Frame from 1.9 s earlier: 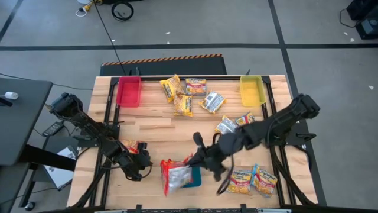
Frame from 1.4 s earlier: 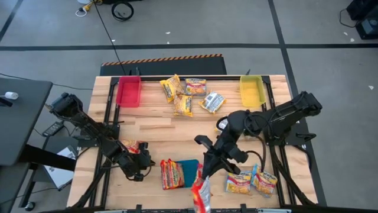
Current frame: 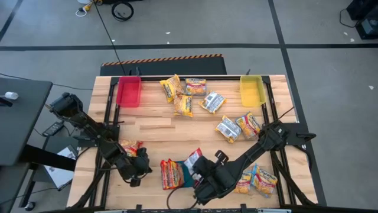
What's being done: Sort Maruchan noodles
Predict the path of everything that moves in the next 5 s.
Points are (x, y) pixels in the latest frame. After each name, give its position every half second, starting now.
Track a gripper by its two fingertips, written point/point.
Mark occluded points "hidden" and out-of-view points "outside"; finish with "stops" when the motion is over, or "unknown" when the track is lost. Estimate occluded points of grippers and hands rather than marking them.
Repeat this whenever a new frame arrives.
red noodle packet: (196, 165) (197, 164) (198, 163) (199, 160) (201, 159) (200, 160) (197, 163) (195, 168) stops
red noodle packet: (166, 175) (169, 172) (172, 170) (176, 170) (178, 170) (178, 170) (178, 169) (180, 167) stops
red noodle packet: (175, 174) (178, 171) (181, 169) (185, 167) stops
teal plastic bin: (182, 174) (185, 171) (188, 167) (191, 165) (193, 165) (193, 165) (193, 167) stops
robot's left gripper: (152, 172)/(152, 173) (156, 182)/(156, 183) (171, 178)/(170, 179) (171, 175)/(171, 176) (170, 176)/(170, 177) (172, 174)/(172, 175) (177, 166)/(176, 167) (177, 166)/(177, 167) (175, 168)/(175, 170) (165, 172)/(165, 173) (174, 174)/(174, 175)
robot's right gripper: (204, 167)/(204, 167) (203, 168)/(204, 167) (198, 166)/(199, 164) (205, 170)/(206, 166) (213, 166)/(214, 163) (223, 156)/(224, 154) (200, 169)/(200, 168) (194, 169)/(194, 168) (195, 170)/(195, 169) (201, 170)/(201, 169) (199, 168)/(199, 167)

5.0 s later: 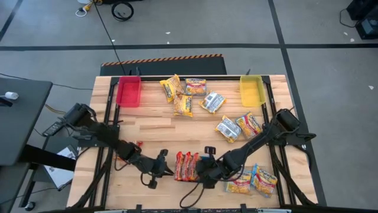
robot's left gripper: (174, 174)/(174, 175) (174, 177)/(174, 178) (173, 174)/(173, 175) (167, 168)/(167, 169) (174, 170)/(174, 171) (174, 170)/(174, 171) (156, 166)/(155, 167) (126, 163)/(126, 167) (126, 152)/(126, 161) (130, 151)/(129, 160) (132, 153)/(132, 155)
robot's right gripper: (199, 168)/(199, 167) (203, 168)/(203, 167) (193, 171)/(193, 171) (201, 171)/(201, 170) (200, 169)/(200, 169) (199, 168)/(199, 167) (206, 164)/(206, 164) (206, 158)/(207, 157) (207, 155)/(207, 155) (208, 154)/(208, 154) (205, 157)/(205, 157)

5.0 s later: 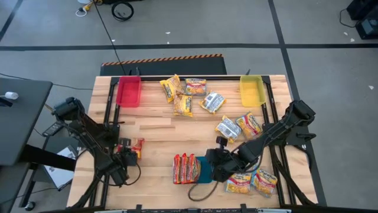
red noodle packet: (130, 149) (158, 138) (174, 133) (178, 132) stops
robot's left gripper: (132, 153)/(132, 155) (156, 145)/(155, 145) (174, 137)/(173, 138) (176, 138)/(175, 139) (157, 129)/(156, 135) (166, 127)/(167, 133) (181, 112)/(182, 117) (160, 122)/(162, 127) (155, 134)/(157, 138) stops
robot's right gripper: (205, 157)/(205, 157) (194, 159)/(194, 159) (193, 153)/(193, 153) (195, 157)/(194, 155) (186, 150)/(185, 142) (189, 148)/(188, 141) (186, 138)/(185, 131) (180, 130)/(179, 123) (173, 137)/(171, 130) (171, 140)/(168, 135) (175, 141)/(170, 135)

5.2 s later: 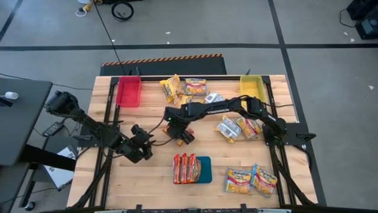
red noodle packet: (178, 132) (177, 131) (184, 138) (191, 146) (198, 154) (198, 162) (199, 168) stops
robot's left gripper: (154, 136)/(156, 140) (154, 135)/(156, 140) (154, 135)/(156, 140) (154, 137)/(156, 142) (162, 153)/(162, 159) (162, 156)/(162, 162) (162, 157)/(162, 162) (162, 156)/(162, 162) (163, 160)/(163, 166) (164, 161)/(163, 167) (162, 166)/(161, 171)
robot's right gripper: (176, 140)/(171, 134) (175, 136)/(172, 132) (171, 132)/(171, 132) (166, 138)/(166, 138) (198, 156)/(198, 156) (199, 165)/(199, 165) (196, 169)/(196, 167) (201, 173)/(201, 165) (207, 165)/(206, 158) (202, 167)/(201, 160) (200, 159)/(200, 158)

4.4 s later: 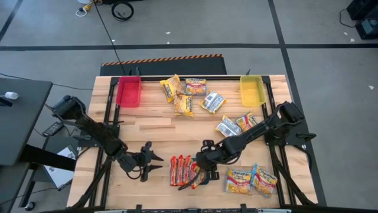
red noodle packet: (187, 170) (188, 168) (189, 167) (189, 165) (189, 163) (189, 163) (189, 163) (186, 160) (181, 157) stops
red noodle packet: (198, 174) (198, 172) (199, 169) (199, 167) (199, 164) (199, 164) (199, 164) (195, 161) (191, 157) stops
red noodle packet: (174, 171) (174, 170) (175, 168) (175, 167) (175, 164) (175, 164) (175, 164) (172, 162) (168, 160) stops
red noodle packet: (180, 170) (181, 169) (182, 167) (182, 166) (182, 163) (182, 163) (182, 163) (179, 161) (174, 158) stops
teal plastic bin: (190, 172) (191, 170) (192, 169) (192, 167) (191, 164) (191, 164) (191, 164) (188, 161) (184, 157) stops
yellow noodle packet: (229, 128) (229, 128) (229, 128) (229, 128) (229, 128) (229, 128) (229, 128) (229, 127) (229, 124) (232, 113) (228, 117)
robot's right gripper: (203, 168)/(202, 161) (200, 160)/(200, 158) (205, 160)/(203, 154) (203, 163)/(203, 157) (205, 157)/(204, 151) (213, 123)/(215, 117) (226, 141)/(228, 135) (225, 136)/(227, 131) (226, 128)/(226, 128) (232, 106)/(232, 106) (217, 123)/(217, 123)

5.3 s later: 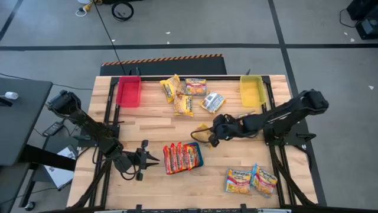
yellow noodle packet: (206, 135) (219, 125) (220, 125) (221, 118) (221, 111) (241, 90) (255, 79) (255, 77) (252, 75) (253, 77) (256, 78)
robot's right gripper: (211, 130)/(211, 130) (228, 121)/(232, 116) (211, 129)/(215, 123) (217, 128)/(219, 124) (220, 114)/(220, 114) (242, 83)/(243, 83) (259, 75)/(259, 75) (259, 73)/(259, 73) (250, 71)/(250, 71) (253, 71)/(253, 71) (259, 72)/(259, 72)

